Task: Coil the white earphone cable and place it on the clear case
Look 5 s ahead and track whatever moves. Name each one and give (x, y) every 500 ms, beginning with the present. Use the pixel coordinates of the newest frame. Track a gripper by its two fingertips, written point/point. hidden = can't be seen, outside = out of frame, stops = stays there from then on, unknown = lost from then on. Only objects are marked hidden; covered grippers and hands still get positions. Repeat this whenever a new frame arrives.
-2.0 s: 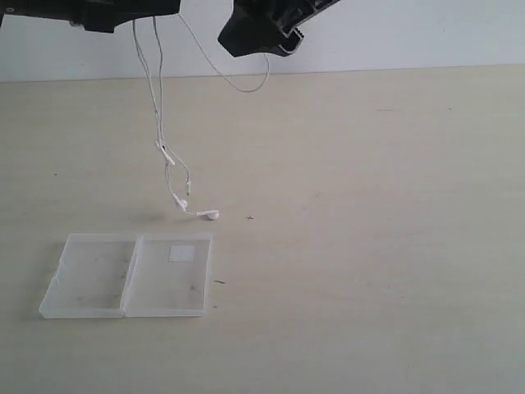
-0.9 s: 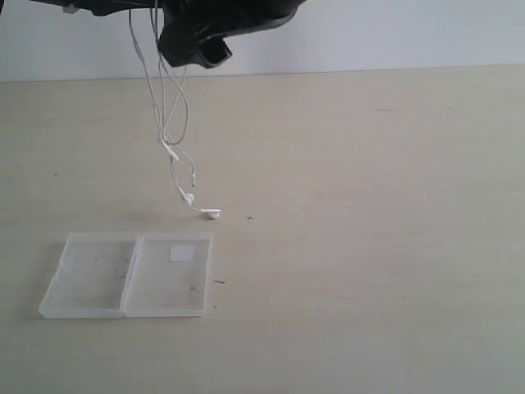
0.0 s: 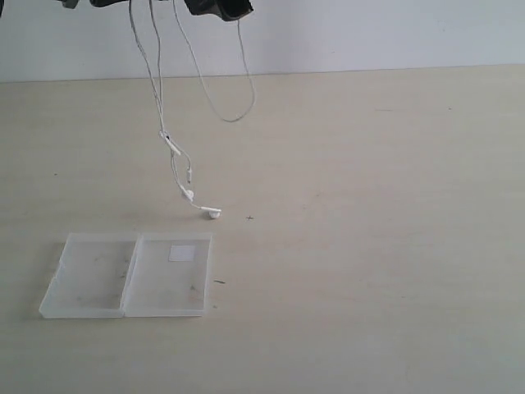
white earphone cable: (182, 103) (176, 97) (175, 92) (160, 86) (170, 103) (168, 100) (165, 96) (157, 94) (180, 112) (174, 107) (169, 103)
right gripper: (230, 7)/(238, 10) outside outside (217, 25)/(226, 28) (201, 33)/(209, 36) (207, 27)/(215, 30) (213, 21)/(221, 24) (215, 39)/(223, 43) (233, 44)/(241, 48) (248, 43)/(256, 46) (231, 32)/(240, 35)

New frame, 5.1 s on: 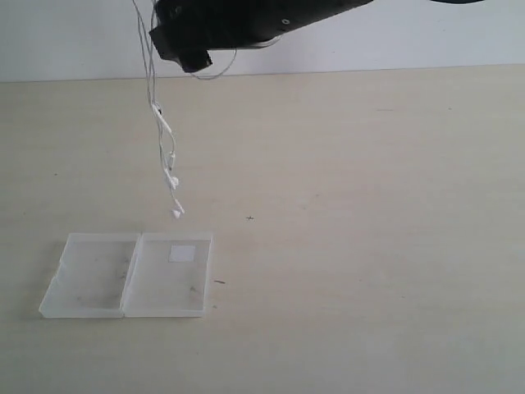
white earphone cable: (168, 103) (182, 98) (170, 103) (185, 107) (163, 98) (152, 108) (157, 124) (160, 127) (152, 127) (160, 125) (163, 126)
right gripper: (228, 30)/(236, 33) (231, 18)/(240, 21) (221, 21)/(230, 24) (230, 34)/(238, 38) (230, 20)/(237, 24) (213, 21)/(218, 27) (168, 18)/(173, 21) (136, 22)/(143, 17) (125, 23)/(133, 15) (132, 19)/(140, 11) (147, 21)/(154, 12)

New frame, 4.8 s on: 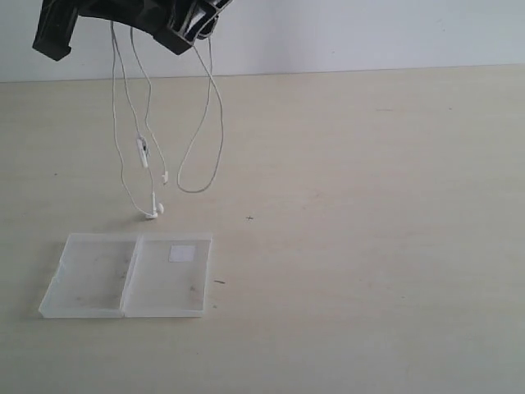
white earphone cable: (160, 127) (168, 123) (170, 113) (178, 103) (188, 99) (188, 101) (189, 98) (197, 83) (207, 85) (191, 86) (186, 81)
left gripper: (167, 31)/(170, 23) (164, 30)/(167, 22) (171, 17)/(176, 9) (176, 8)/(180, 2) outside outside outside outside outside outside outside
right gripper: (135, 18)/(144, 10) (164, 25)/(171, 16) outside outside outside outside (184, 31)/(221, 23) (181, 7)/(218, 2) (182, 8)/(219, 2) (181, 6)/(218, 0) outside

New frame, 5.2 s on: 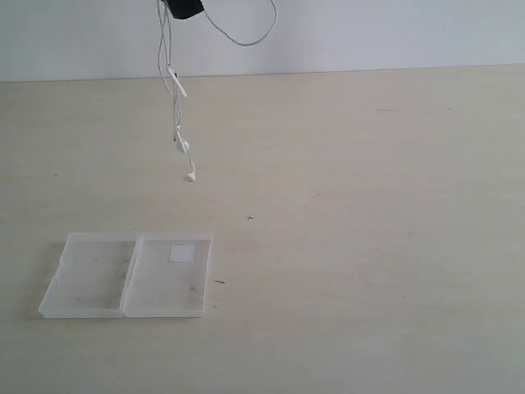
white earphone cable: (187, 78) (189, 78) (192, 78) (208, 82) (213, 86) (212, 86) (206, 77) (204, 71) (203, 71) (199, 76) (207, 85)
right gripper: outside outside outside outside (221, 12)/(254, 4) outside outside outside outside outside (193, 14)/(225, 10)

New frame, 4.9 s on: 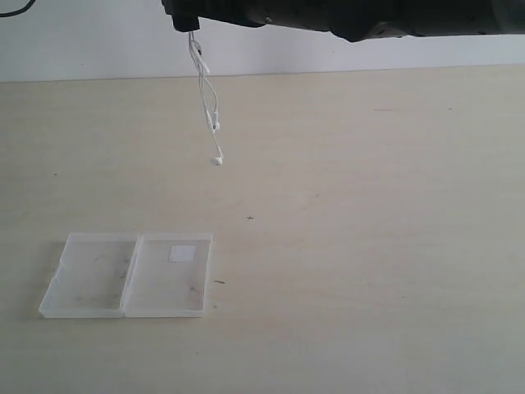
white earphone cable: (207, 84) (209, 89) (212, 90) (215, 87) (222, 84) (233, 80) (250, 89) (267, 97) (276, 77) (246, 57) (238, 58)
right gripper: (193, 12)/(226, 8) (193, 23)/(224, 18) (194, 29)/(221, 25) (195, 31)/(215, 27) (204, 32)/(217, 29) (218, 33)/(224, 32) (239, 46)/(245, 44) (260, 58)/(266, 57) (269, 29)/(275, 27) (246, 11)/(253, 10) (249, 10)/(255, 9)

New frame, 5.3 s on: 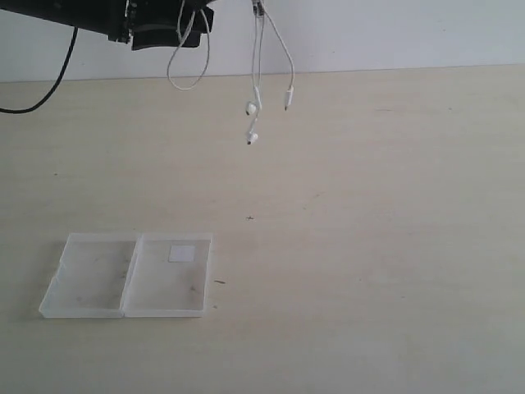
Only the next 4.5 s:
white earphone cable: (238, 62) (287, 62) (287, 82) (180, 168) (133, 189) (111, 195) (111, 203) (112, 223) (108, 256) (123, 256)
left gripper: (212, 18)/(199, 39) (208, 10)/(195, 29) outside outside outside outside outside outside outside outside
right gripper: (255, 12)/(262, 10) (295, 18)/(301, 16) (321, 54)/(327, 52) (220, 135)/(226, 131) (163, 162)/(168, 158) (151, 172)/(156, 169) (147, 182)/(152, 178) (144, 200)/(149, 197) (132, 232)/(137, 229) (145, 242)/(149, 238)

